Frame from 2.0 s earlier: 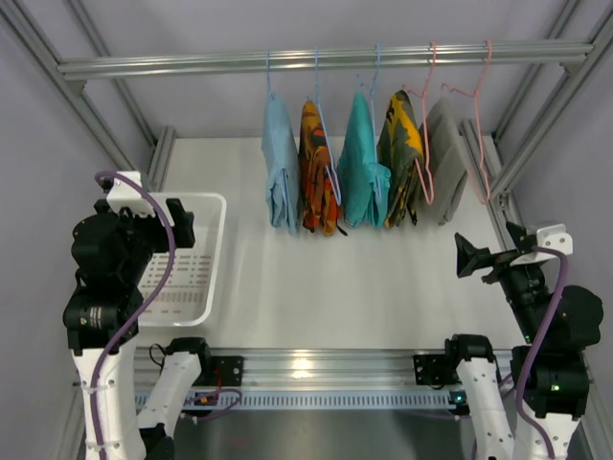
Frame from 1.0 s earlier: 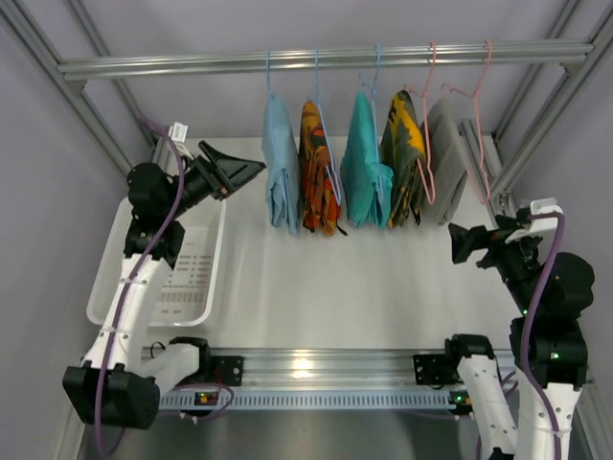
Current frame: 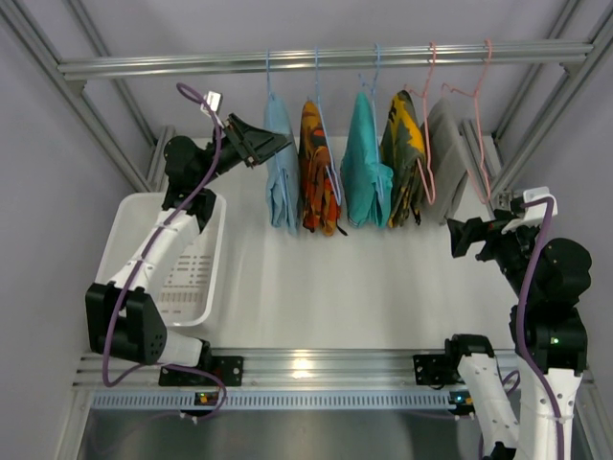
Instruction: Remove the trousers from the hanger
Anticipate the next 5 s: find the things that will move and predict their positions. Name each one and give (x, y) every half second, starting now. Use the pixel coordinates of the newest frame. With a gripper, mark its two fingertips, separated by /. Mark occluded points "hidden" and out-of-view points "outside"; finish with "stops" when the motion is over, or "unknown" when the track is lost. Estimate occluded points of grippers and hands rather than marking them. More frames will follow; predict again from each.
light blue trousers: (281, 163) (280, 162) (276, 154) (274, 154) (291, 183) (276, 195) (263, 190) (272, 184) (264, 179) (260, 178) (268, 172)
blue wire hanger: (276, 134) (277, 133) (274, 124) (272, 128) (281, 169) (271, 178) (264, 175) (263, 176) (261, 176) (261, 175) (264, 165)
robot's left gripper: (290, 139)/(291, 136) (292, 135)/(292, 135) (289, 127)/(289, 127) (289, 134)/(289, 134) (296, 187)/(296, 187) (285, 191)/(286, 191) (280, 189)/(280, 189) (277, 193)/(278, 193) (275, 192)/(275, 192) (212, 189)/(244, 212) (230, 227)/(260, 251)
robot's right gripper: (451, 218)/(494, 209) (448, 218)/(490, 208) (442, 218)/(483, 207) (430, 212)/(463, 200) (437, 172)/(454, 157) (370, 149)/(379, 139) (293, 163)/(302, 157) (247, 170)/(256, 170) (231, 168)/(231, 168) (233, 175)/(233, 175) (237, 154)/(237, 155)

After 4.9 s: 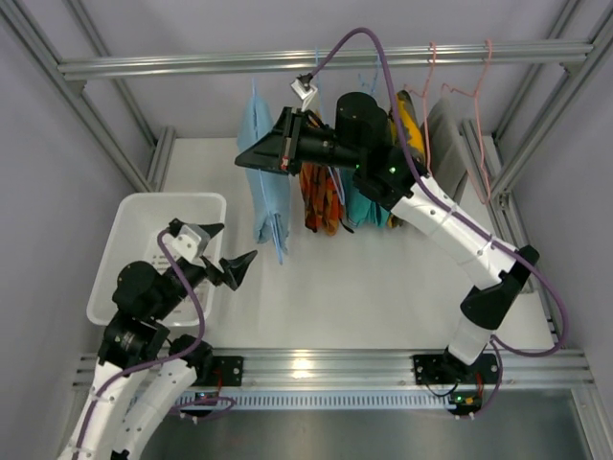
light blue trousers: (264, 172) (278, 172) (275, 170) (273, 162) (270, 166) (271, 168) (281, 168) (284, 175) (284, 176) (282, 173) (278, 173)
blue wire hanger: (263, 168) (264, 159) (264, 157) (263, 156) (263, 156) (265, 153) (268, 150) stops
robot's left gripper: (225, 225)/(256, 249) (241, 208)/(269, 231) (246, 192)/(276, 214) (245, 187)/(255, 192) (245, 184)/(248, 185) (250, 189)/(263, 198) (249, 189)/(270, 205) (253, 191)/(274, 207) (253, 190)/(275, 207) (252, 184)/(273, 197) (249, 188)/(270, 202)
robot's right gripper: (236, 161)/(236, 161) (236, 151)/(236, 151) (236, 152)/(237, 152) (238, 149)/(238, 149) (237, 148)/(238, 148) (238, 145)/(238, 146) (240, 141)/(241, 141) (243, 141)/(244, 142) stops

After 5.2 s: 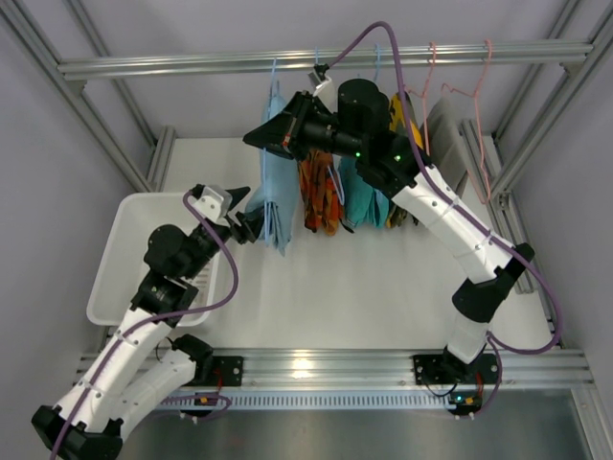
light blue trousers: (276, 172) (282, 173) (283, 170) (281, 171) (271, 170) (258, 157) (264, 163) (277, 175) (288, 182) (293, 181) (296, 179)
blue wire hanger: (269, 149) (271, 149) (271, 149) (274, 149) (280, 149) (284, 148) (285, 148) (292, 145) (298, 139) stops
robot's left gripper: (250, 188)/(271, 203) (250, 192)/(272, 207) (256, 189)/(278, 204) (264, 187)/(267, 188) (248, 177)/(252, 179) (244, 164)/(248, 166) (246, 170)/(250, 172) (251, 193)/(254, 196) (264, 196)/(272, 203) (274, 192)/(282, 199) (271, 185)/(289, 204)
robot's right gripper: (246, 138)/(246, 138) (247, 137)/(247, 137) (246, 138)/(247, 138) (245, 138)/(245, 138) (262, 138)/(262, 139) (270, 146)/(270, 147) (277, 142)/(277, 142) (279, 128)/(280, 128) (278, 126)/(279, 126) (277, 122)/(277, 123) (273, 119)/(274, 120)

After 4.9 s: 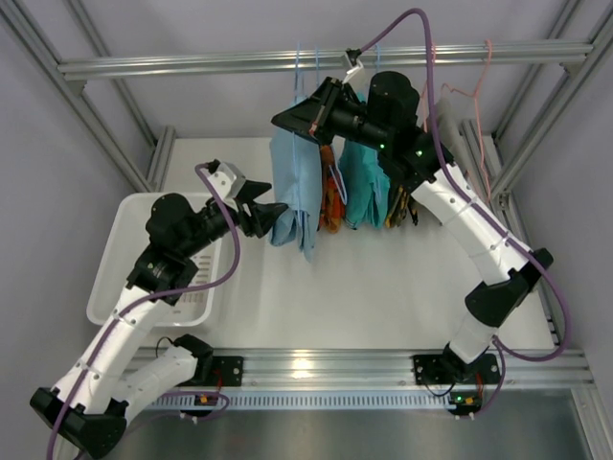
light blue trousers: (295, 179) (299, 180) (301, 179) (298, 178) (291, 176) (278, 183) (246, 145) (130, 169) (114, 245) (145, 257) (162, 258)
blue wire hanger: (297, 134) (297, 134) (296, 134) (295, 135) (293, 140) (300, 149) (304, 152) (306, 156) (306, 160) (303, 161) (299, 161)
robot's left gripper: (271, 185)/(288, 203) (281, 188)/(299, 211) (278, 185)/(297, 205) (276, 187)/(295, 205) (278, 186)/(281, 188) (258, 143)/(262, 146) (194, 87)/(200, 88) (76, 130)/(83, 130) (94, 213)/(99, 213) (161, 227)/(165, 227) (181, 213)/(215, 211)
robot's right gripper: (273, 119)/(274, 120) (273, 118)/(274, 118) (274, 118)/(274, 118) (273, 118)/(273, 119) (273, 126)/(273, 126) (289, 155)/(289, 155) (296, 169)/(296, 169) (297, 174)/(297, 174) (300, 188)/(300, 188) (297, 188)/(297, 188) (293, 180)/(294, 180)

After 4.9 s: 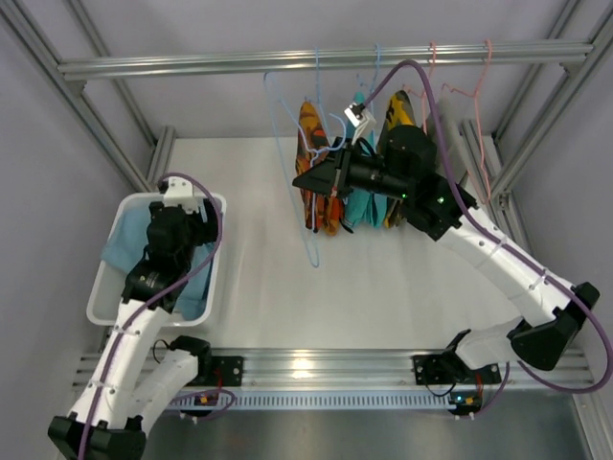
blue wire hanger: (302, 160) (286, 169) (275, 179) (271, 181) (268, 182) (267, 177) (272, 173) (277, 135) (274, 121) (271, 125) (272, 126)
robot's left gripper: (180, 218)/(213, 216) (201, 178)/(235, 191) (235, 197)/(260, 210) (252, 207)/(273, 220) (265, 211)/(265, 211) (261, 207)/(261, 207) (267, 201)/(267, 201) (273, 149)/(273, 149) (275, 132)/(275, 132) (257, 138)/(284, 134) (214, 149)/(252, 159)
robot's right gripper: (294, 181)/(294, 181) (275, 181)/(276, 181) (262, 181)/(262, 181) (257, 182)/(257, 182) (254, 186)/(254, 186) (242, 185)/(272, 196) (267, 193)/(294, 191) (302, 194)/(327, 170) (341, 165)/(371, 148) (360, 163)/(389, 149) (411, 161)/(446, 151)

